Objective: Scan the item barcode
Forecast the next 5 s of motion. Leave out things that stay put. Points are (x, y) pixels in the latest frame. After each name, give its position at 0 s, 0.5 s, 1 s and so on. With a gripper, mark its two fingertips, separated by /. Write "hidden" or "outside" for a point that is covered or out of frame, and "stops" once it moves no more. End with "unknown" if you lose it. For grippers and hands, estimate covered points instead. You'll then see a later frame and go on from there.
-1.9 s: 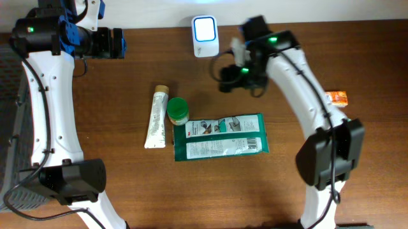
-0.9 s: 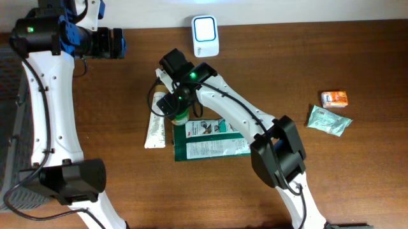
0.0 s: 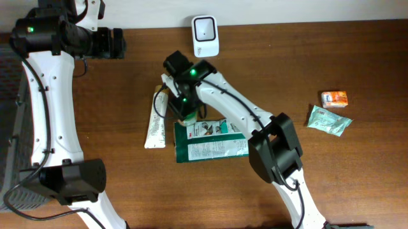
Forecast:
jar with green lid: (187, 114) (196, 106) (198, 104) (198, 104) (198, 104) (200, 107) (202, 107) (208, 104) (205, 100) (212, 103) (213, 102)
robot's right gripper: (178, 114)/(192, 104) (199, 115)/(200, 96) (204, 110)/(200, 86) (180, 86)/(205, 75) (190, 86)/(217, 93) (192, 96)/(213, 103) (192, 106)/(209, 109) (201, 105)/(215, 101) (204, 106)/(210, 93) (208, 107)/(219, 89) (204, 109)/(217, 88)

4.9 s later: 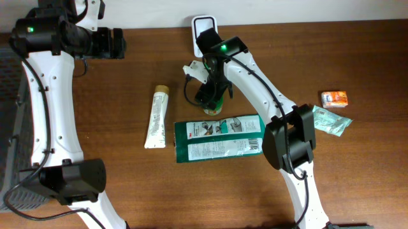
jar with green lid: (213, 102) (213, 102) (210, 96) (208, 75) (211, 46) hidden hidden hidden (211, 10) hidden (228, 92)
robot's right gripper: (203, 107)/(217, 85) (205, 107)/(216, 91) (207, 103)/(215, 93) (192, 70)/(202, 63) (216, 40)/(217, 40) (200, 49)/(211, 41) (203, 14)/outside (208, 15)/(212, 1) (207, 21)/(211, 7) (203, 37)/(207, 21) (214, 90)/(220, 78)

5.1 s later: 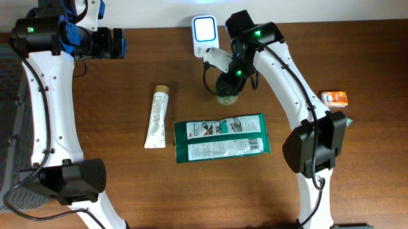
jar with green lid: (228, 92) (303, 86) (324, 81) stops
robot's left gripper: (92, 46)/(127, 46) (92, 46)/(127, 46) (92, 46)/(127, 46) (92, 46)/(127, 46) (92, 46)/(127, 46) (92, 46)/(127, 46) (92, 46)/(127, 46) (91, 41)/(127, 41) (124, 46)/(133, 47) (130, 44)/(150, 47) (165, 60)/(172, 62)
robot's right gripper: (221, 92)/(227, 80) (293, 81)/(306, 78) (318, 75)/(332, 74) (316, 73)/(331, 72) (309, 81)/(336, 79) (312, 46)/(347, 47) (257, 74)/(286, 73) (243, 121)/(277, 121) (232, 139)/(234, 139) (195, 145)/(195, 145) (247, 161)/(247, 161)

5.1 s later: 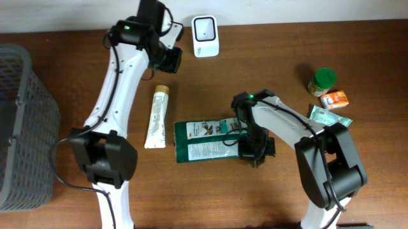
flat green and white package: (221, 138) (221, 138) (220, 134) (220, 134) (220, 134) (218, 134) (218, 134) (218, 134) (216, 135) (213, 135) (212, 135)
robot's left gripper: (173, 64)/(176, 65) (188, 85)/(188, 85) (199, 107)/(199, 107) (209, 115)/(209, 115) (203, 112)/(203, 112) (203, 112)/(203, 112) (204, 110)/(204, 110) (192, 104)/(192, 104) (194, 104)/(194, 104) (195, 104)/(195, 104) (195, 120)/(195, 120)
robot's right gripper: (253, 167)/(253, 167) (256, 159)/(256, 159) (257, 126)/(257, 126) (256, 117)/(257, 117) (247, 115)/(248, 115) (237, 109)/(238, 110) (258, 110)/(263, 112) (246, 120)/(247, 120) (243, 120)/(243, 120) (233, 114)/(233, 115) (233, 115)/(241, 118)

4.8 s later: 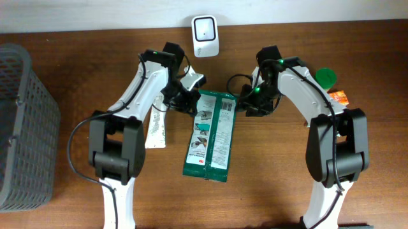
flat green and white package: (212, 135) (212, 135) (212, 135) (212, 135) (212, 135) (212, 135) (214, 127) (213, 124) (212, 126) stops
robot's left gripper: (196, 113)/(196, 113) (194, 123)/(194, 123) (191, 108)/(191, 108) (198, 121)/(198, 121) (199, 124)/(199, 124) (196, 124)/(196, 124) stops
robot's right gripper: (235, 111)/(244, 115) (232, 113)/(239, 115) (253, 111)/(261, 114) (231, 119)/(236, 122) (232, 123)/(240, 127) (227, 132)/(234, 138) (211, 115)/(218, 119) (214, 122)/(220, 125) (225, 123)/(231, 127) (222, 139)/(231, 146) (212, 121)/(217, 124)

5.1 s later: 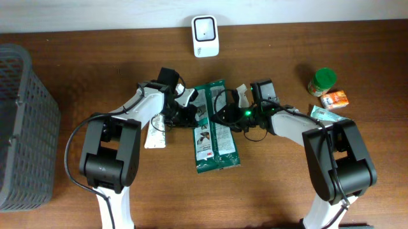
flat green and white package: (213, 126) (212, 127) (223, 110) (231, 99) (230, 97) (239, 48) (237, 25) (232, 26) (234, 27) (247, 42) (267, 65)
robot's left gripper: (196, 125)/(196, 125) (196, 125)/(196, 125) (194, 124)/(198, 124) (185, 113)/(188, 113) (141, 70)/(148, 69) (120, 71)/(136, 68) (114, 72)/(142, 66) stops
robot's right gripper: (211, 119)/(216, 123) (204, 128)/(206, 129) (218, 114)/(218, 114) (226, 97)/(226, 97) (221, 107)/(222, 107) (239, 63)/(239, 63) (242, 17)/(242, 17) (237, 32)/(237, 32) (237, 30)/(237, 30) (245, 28)/(245, 27) (256, 65)/(256, 65)

